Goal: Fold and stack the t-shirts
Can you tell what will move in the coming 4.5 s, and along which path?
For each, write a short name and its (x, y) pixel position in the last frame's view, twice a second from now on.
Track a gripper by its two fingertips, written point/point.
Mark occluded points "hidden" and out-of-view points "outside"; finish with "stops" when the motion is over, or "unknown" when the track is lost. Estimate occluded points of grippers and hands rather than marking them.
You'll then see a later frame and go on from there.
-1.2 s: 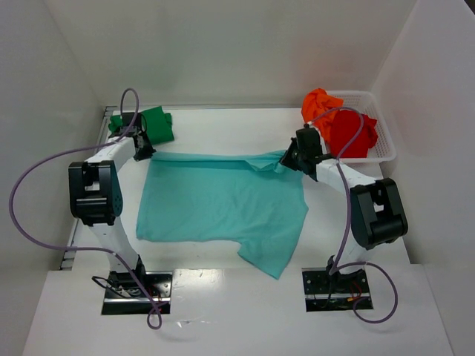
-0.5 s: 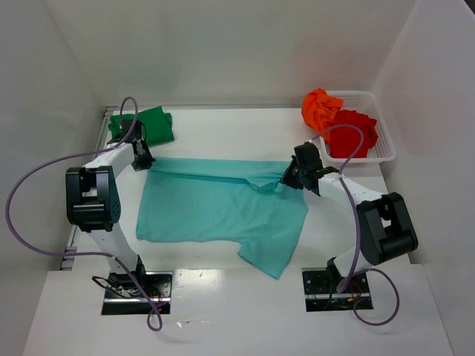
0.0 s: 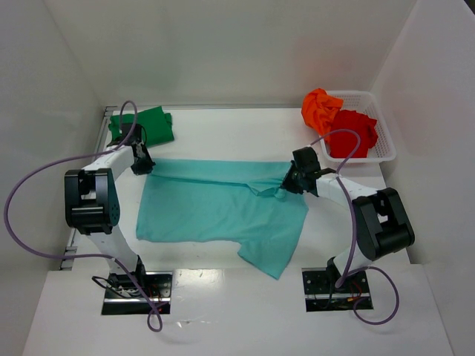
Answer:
robot's left gripper: (149, 172)/(149, 172) (140, 160)/(153, 154) (157, 150)/(160, 149) (167, 157)/(168, 157) (169, 155)/(169, 155) (170, 158)/(170, 158) (170, 157)/(170, 157) (169, 158)/(171, 157) (173, 158)/(173, 158) (174, 163)/(174, 163)
robot's right gripper: (282, 186)/(282, 186) (275, 181)/(292, 191) (281, 175)/(283, 176) (280, 181)/(287, 185) (259, 192)/(269, 196) (261, 196)/(261, 196) (258, 199)/(258, 199) (260, 187)/(267, 189) (285, 179)/(285, 179) (302, 181)/(302, 181)

